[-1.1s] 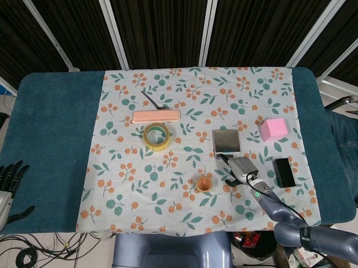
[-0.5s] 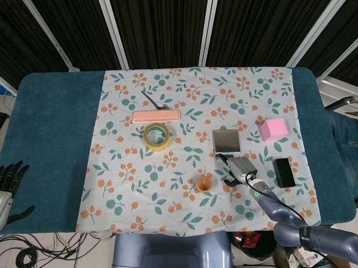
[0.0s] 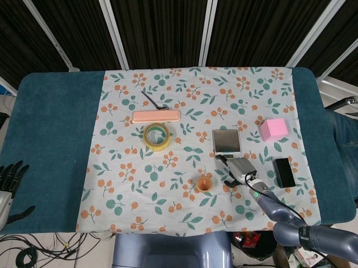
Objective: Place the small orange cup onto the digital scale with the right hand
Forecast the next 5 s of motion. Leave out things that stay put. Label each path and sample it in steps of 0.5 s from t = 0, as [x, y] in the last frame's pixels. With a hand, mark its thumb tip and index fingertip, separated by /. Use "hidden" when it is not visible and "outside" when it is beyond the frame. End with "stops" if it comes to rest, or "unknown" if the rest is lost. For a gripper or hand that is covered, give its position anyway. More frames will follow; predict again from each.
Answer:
small orange cup: [204, 184] [204, 184] [204, 184] [204, 184] [204, 184] [204, 184] [204, 184] [204, 185] [208, 178] [218, 160] [232, 142]
right robot hand: [225, 181]/[216, 157] [225, 181]/[216, 157] [225, 181]/[216, 157] [225, 181]/[217, 158] [226, 180]/[218, 157] [227, 182]/[220, 155] [217, 196]/[204, 166] [207, 198]/[193, 172] [206, 187]/[196, 167] [214, 169]/[210, 153] [228, 150]/[225, 135]

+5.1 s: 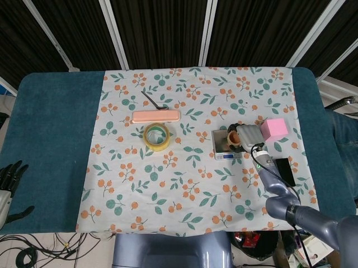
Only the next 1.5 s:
right robot hand: [230, 146]/[228, 131] [226, 146]/[224, 128] [228, 149]/[225, 120] [235, 147]/[234, 113]

